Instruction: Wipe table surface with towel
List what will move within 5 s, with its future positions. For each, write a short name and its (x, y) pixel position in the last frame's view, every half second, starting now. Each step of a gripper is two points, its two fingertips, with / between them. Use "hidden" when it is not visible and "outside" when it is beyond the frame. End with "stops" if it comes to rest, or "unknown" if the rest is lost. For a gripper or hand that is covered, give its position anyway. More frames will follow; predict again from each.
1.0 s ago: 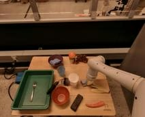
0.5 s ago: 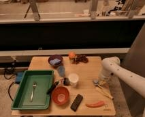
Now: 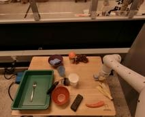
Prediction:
small blue-gray towel: (96, 77) (90, 73) (84, 73) (84, 80) (91, 82) (93, 77) (89, 73) (83, 74) (84, 80) (88, 84) (92, 79)
robot's right gripper: (99, 79)/(99, 79) (93, 74)/(93, 73) (86, 74)/(86, 73) (86, 80)/(85, 80) (95, 84)/(94, 83) (96, 79)/(95, 78) (92, 74)/(92, 73) (85, 75)/(84, 74) (86, 80)/(85, 79) (91, 86)/(90, 85) (95, 81)/(94, 80)

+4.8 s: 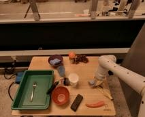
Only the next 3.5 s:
small blue-gray towel: (92, 83) (92, 74) (87, 71) (77, 71) (78, 73) (86, 78) (89, 77) (91, 74)
robot's right gripper: (94, 85)/(94, 84) (94, 76)/(94, 75) (89, 71)/(89, 71) (79, 72)/(79, 71) (79, 74)/(78, 74) (88, 79)/(88, 78) (92, 81)/(92, 81) (93, 75)/(93, 74)

